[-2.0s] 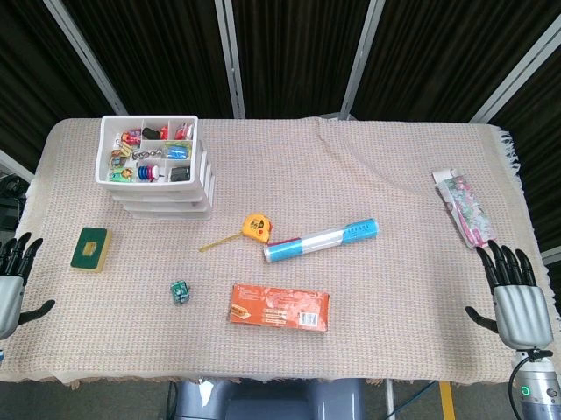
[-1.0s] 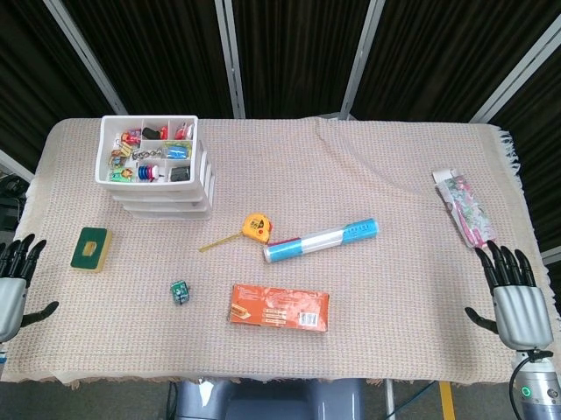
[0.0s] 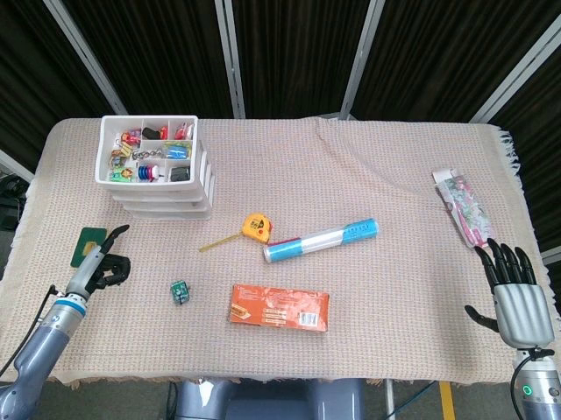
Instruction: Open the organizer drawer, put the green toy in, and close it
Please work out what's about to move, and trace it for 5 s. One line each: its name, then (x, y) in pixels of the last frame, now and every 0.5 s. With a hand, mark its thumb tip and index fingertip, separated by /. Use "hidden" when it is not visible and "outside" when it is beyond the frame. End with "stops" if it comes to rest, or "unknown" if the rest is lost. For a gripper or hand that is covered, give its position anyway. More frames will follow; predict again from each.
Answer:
clear plastic drawer: (153, 171) (153, 171) (153, 171) (153, 171) (153, 171) (153, 171) (153, 179) (153, 182) stops
left robot hand: (127, 263)/(128, 227) (142, 250)/(148, 219) (149, 235)/(155, 208) (149, 229)/(153, 200) (158, 227)/(162, 199) (165, 224)/(168, 198) (164, 230)/(171, 213) (152, 238)/(161, 225) (132, 240)/(144, 220) (115, 231)/(123, 203) (117, 224)/(124, 200)
right robot hand: (466, 307)/(476, 248) (465, 307)/(475, 248) (465, 307)/(476, 248) (465, 307)/(475, 248) (465, 307)/(475, 248) (460, 310)/(471, 249) (458, 312)/(468, 252) (456, 313)/(465, 253) stops

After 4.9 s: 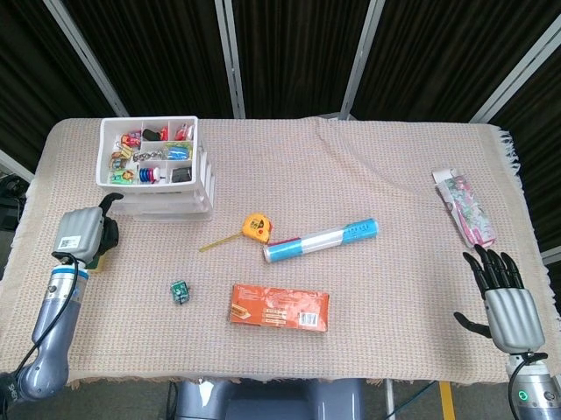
white drawer organizer: (156, 169) (156, 171) (155, 178) (154, 182) (155, 183) stops
clear plastic drawer: (153, 182) (154, 188) (155, 203) (153, 213) (154, 213) (154, 227) stops
left robot hand: (115, 224)/(122, 197) (124, 226)/(132, 213) (120, 238)/(131, 231) (119, 244)/(131, 235) (129, 250)/(141, 241) (124, 261)/(139, 251) (127, 264)/(143, 251) (127, 270)/(139, 241) (125, 282)/(126, 228) (124, 318)/(140, 288) (152, 312)/(167, 286)

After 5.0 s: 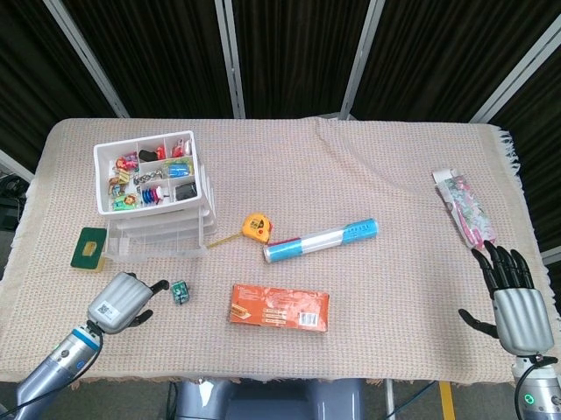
small green toy: (180, 292) (180, 292) (180, 292) (180, 292) (181, 301) (183, 306) (174, 304) (161, 280) (158, 253) (160, 241) (159, 241)
left robot hand: (152, 312)/(167, 286) (163, 309)/(182, 281) (168, 307)/(188, 279) (168, 304)/(187, 277) (171, 306)/(188, 282) (172, 312)/(189, 288) (162, 307)/(178, 285) (150, 282)/(162, 260) (142, 255)/(152, 230) (140, 245)/(150, 215) (138, 253)/(154, 229)
right robot hand: (459, 311)/(472, 250) (462, 309)/(477, 248) (464, 309)/(479, 248) (463, 309)/(479, 248) (462, 310)/(477, 249) (464, 310)/(479, 249) stops

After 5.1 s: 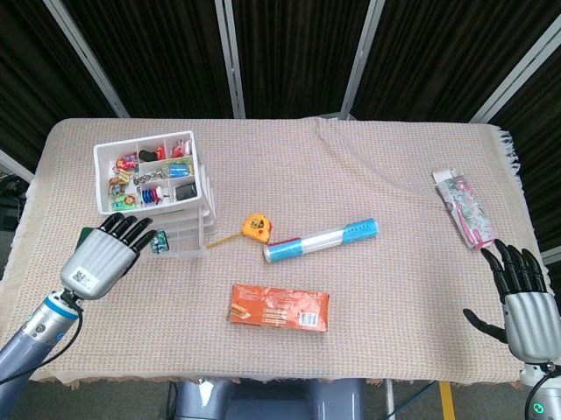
clear plastic drawer: (154, 229) (154, 229) (154, 229) (154, 229) (154, 229) (154, 226) (154, 215) (154, 202) (151, 185) stops
small green toy: (159, 241) (159, 241) (159, 241) (159, 241) (159, 241) (159, 238) (159, 227) (159, 217) hidden hidden hidden
left robot hand: (138, 255)/(154, 233) (150, 275)/(157, 258) (157, 295)/(167, 278) (156, 283)/(167, 266) (160, 285)/(171, 268) (163, 285)/(174, 267) (159, 270)/(168, 251) (152, 257)/(160, 238) (141, 242)/(146, 222) (138, 252)/(144, 234) (123, 269)/(133, 256)

